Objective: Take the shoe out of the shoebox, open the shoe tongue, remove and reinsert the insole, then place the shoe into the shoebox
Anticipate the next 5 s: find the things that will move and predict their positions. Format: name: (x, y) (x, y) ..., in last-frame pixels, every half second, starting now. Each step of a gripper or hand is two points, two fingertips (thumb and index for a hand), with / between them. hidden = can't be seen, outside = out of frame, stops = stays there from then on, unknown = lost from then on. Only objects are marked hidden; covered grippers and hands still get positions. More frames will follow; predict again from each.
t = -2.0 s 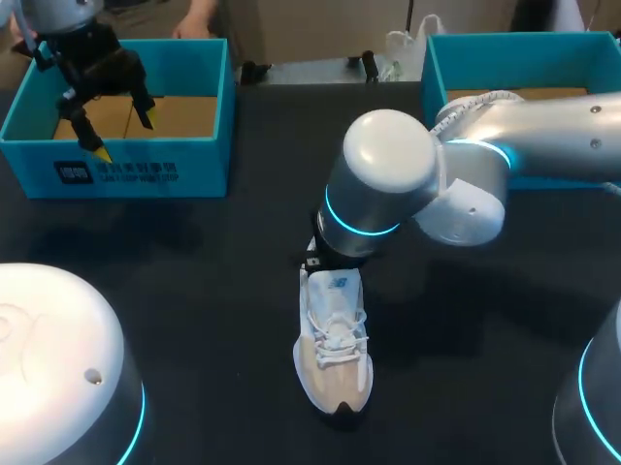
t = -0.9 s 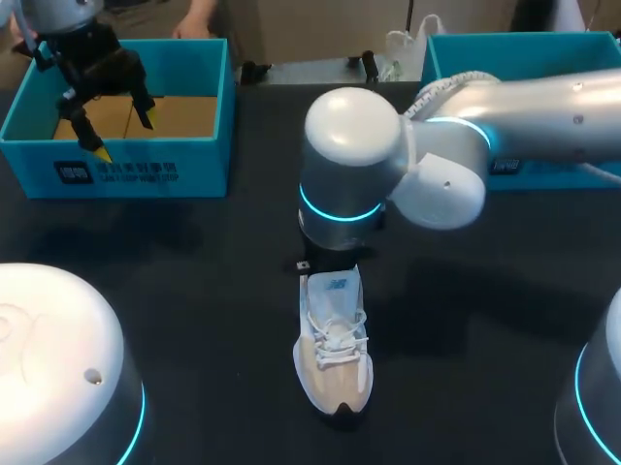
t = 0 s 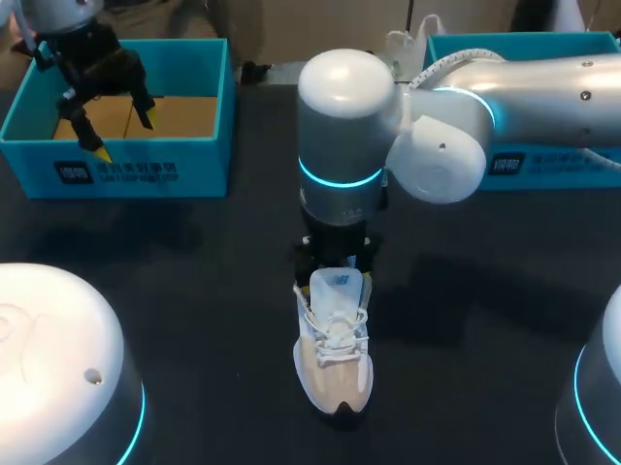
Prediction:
hand on the right: outside outside outside outside outside outside (168, 26)/(180, 39) (191, 46)/(200, 56) (193, 46)/(202, 56) stops
robot's right gripper: (313, 291)/(353, 281) (308, 290)/(359, 277) (305, 302)/(358, 291) (302, 316)/(352, 309) (317, 300)/(336, 296) (322, 293)/(340, 290) (320, 289)/(339, 285) (308, 265)/(345, 239) (308, 265)/(332, 223) (328, 257)/(324, 214) (329, 252)/(320, 213)

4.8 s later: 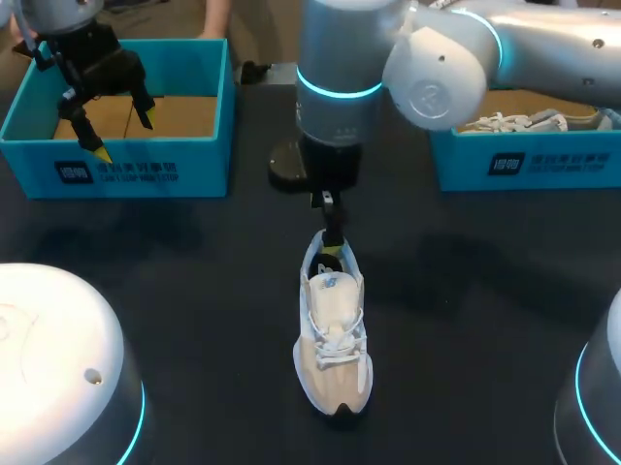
white and beige sneaker: (333, 325) (333, 325) (333, 325) (331, 323) (341, 300) (383, 239) (430, 183) (472, 140) (513, 97) (541, 74) (569, 50)
robot's left gripper: (148, 131)/(110, 161) (148, 131)/(110, 161) (148, 131)/(110, 161) (148, 131)/(110, 161) (148, 131)/(110, 161) (148, 131)/(110, 161) (148, 131)/(110, 161) (117, 115)/(94, 147) (69, 108)/(69, 139) (52, 108)/(79, 136) (9, 108)/(54, 121)
robot's right gripper: (330, 250)/(319, 210) (330, 258)/(323, 218) (329, 268)/(326, 230) (329, 263)/(329, 242) (333, 243)/(333, 237) (373, 179)/(373, 173) (399, 139)/(398, 133) (437, 99)/(436, 92) (496, 42)/(495, 35) (501, 38)/(500, 32) outside

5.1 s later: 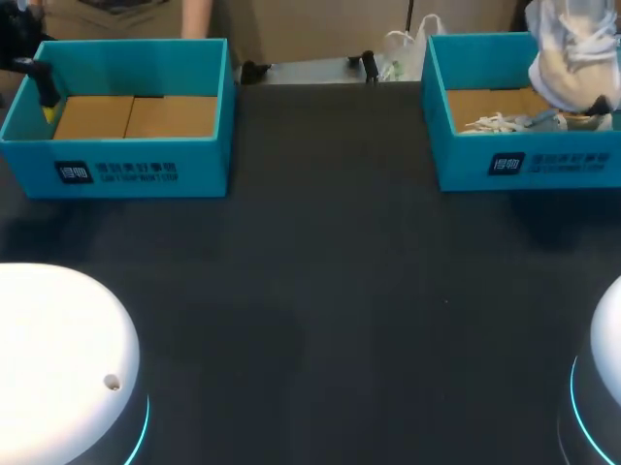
white and beige sneaker: (574, 40) (587, 13) (589, 6) (577, 5) (565, 5) (553, 8) (542, 16) (543, 21) (543, 31) (542, 42) (535, 49)
robot's left gripper: (3, 110)/(50, 119) outside/(44, 113) stops
robot's right gripper: outside outside outside outside outside outside outside outside outside (618, 34)/outside (611, 42)/(618, 40)

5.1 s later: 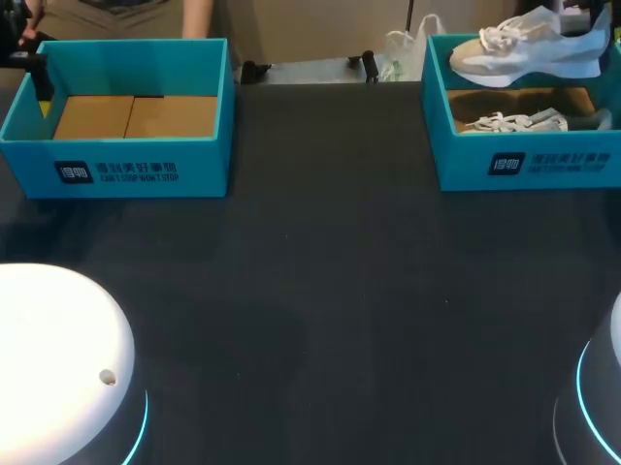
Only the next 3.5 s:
white and beige sneaker: (534, 50) (530, 51) (524, 63) (521, 70) (518, 77) (515, 83) (516, 87) (517, 91)
robot's right gripper: (608, 43)/(615, 41) (603, 46)/(610, 44) (596, 58)/(603, 56) (591, 70)/(598, 68) (585, 80)/(592, 78) (580, 85)/(586, 84) (584, 90)/(591, 89) (576, 97)/(590, 95)

